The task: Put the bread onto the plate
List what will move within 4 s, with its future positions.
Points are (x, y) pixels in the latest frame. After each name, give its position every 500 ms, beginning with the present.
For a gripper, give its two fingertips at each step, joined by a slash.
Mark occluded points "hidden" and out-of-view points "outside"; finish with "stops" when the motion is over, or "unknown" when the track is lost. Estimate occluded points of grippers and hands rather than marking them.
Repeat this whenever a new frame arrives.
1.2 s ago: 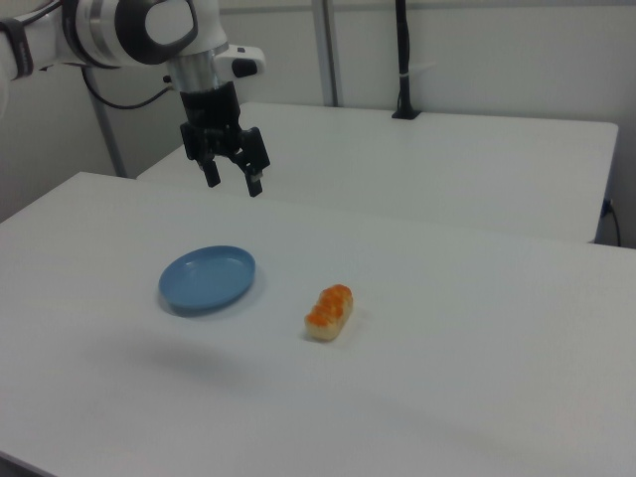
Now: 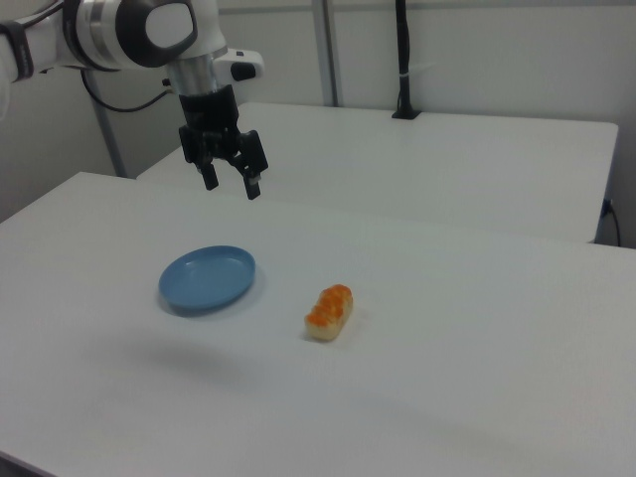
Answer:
orange-topped bread roll: (329, 312) (329, 312) (329, 312) (329, 312) (330, 312) (332, 310) (319, 297) (261, 250) (212, 252)
black robot gripper: (212, 188)/(253, 198) (282, 230)/(325, 240) (299, 258)/(337, 267) (311, 285)/(343, 293) (322, 305)/(347, 311) (327, 304)/(341, 308) (315, 291)/(321, 294) (257, 244)/(263, 246) (207, 244)/(213, 247)

